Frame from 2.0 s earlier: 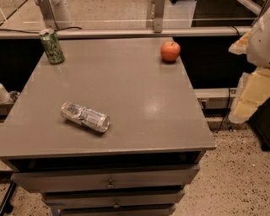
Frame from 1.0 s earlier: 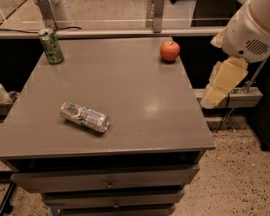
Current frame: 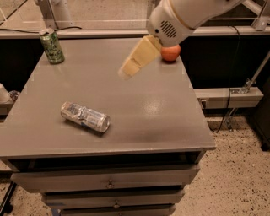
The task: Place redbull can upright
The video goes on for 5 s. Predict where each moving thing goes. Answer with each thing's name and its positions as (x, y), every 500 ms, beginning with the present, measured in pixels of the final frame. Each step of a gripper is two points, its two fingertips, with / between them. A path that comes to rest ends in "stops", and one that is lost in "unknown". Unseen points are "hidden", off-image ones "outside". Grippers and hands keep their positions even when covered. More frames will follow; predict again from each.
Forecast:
robot gripper with yellow fingers: (121, 76)/(150, 27) (88, 78)/(121, 31) (80, 82)/(113, 37) (68, 90)/(99, 47) (60, 103)/(89, 59) (54, 116)/(81, 71) (47, 129)/(74, 82) (54, 135)/(77, 88) (59, 133)/(78, 94) (64, 127)/(77, 100) (68, 121)/(76, 105)

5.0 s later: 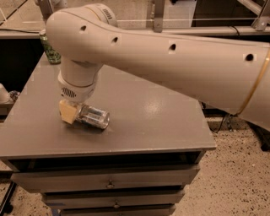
silver and blue Red Bull can: (85, 115) (83, 103) (81, 91) (80, 83) (83, 84) (85, 85) (100, 76) (113, 71) (119, 72) (124, 75) (134, 77)
robot gripper with yellow fingers: (68, 121)/(76, 105) (65, 107)/(74, 92) (62, 93)/(72, 78) (61, 83)/(71, 69) (65, 83)/(75, 69) (68, 82)/(78, 68) (85, 72)/(95, 59) (100, 67)/(110, 54) (108, 68)/(118, 55) (114, 70)/(124, 58) (124, 72)/(135, 60)

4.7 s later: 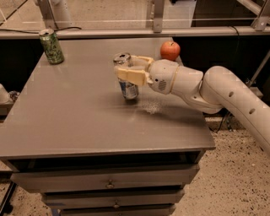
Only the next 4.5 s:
silver and blue Red Bull can: (126, 76) (138, 78) (149, 80) (154, 82) (156, 83) (157, 84) stops
robot gripper with yellow fingers: (116, 71)/(127, 59) (128, 72)/(140, 61) (141, 74)/(153, 64) (147, 76)/(159, 66) (150, 77)/(162, 67) (151, 81)/(164, 67) (151, 91)/(166, 65) (156, 98)/(173, 62) (174, 88)/(191, 50) (191, 78)/(208, 39)

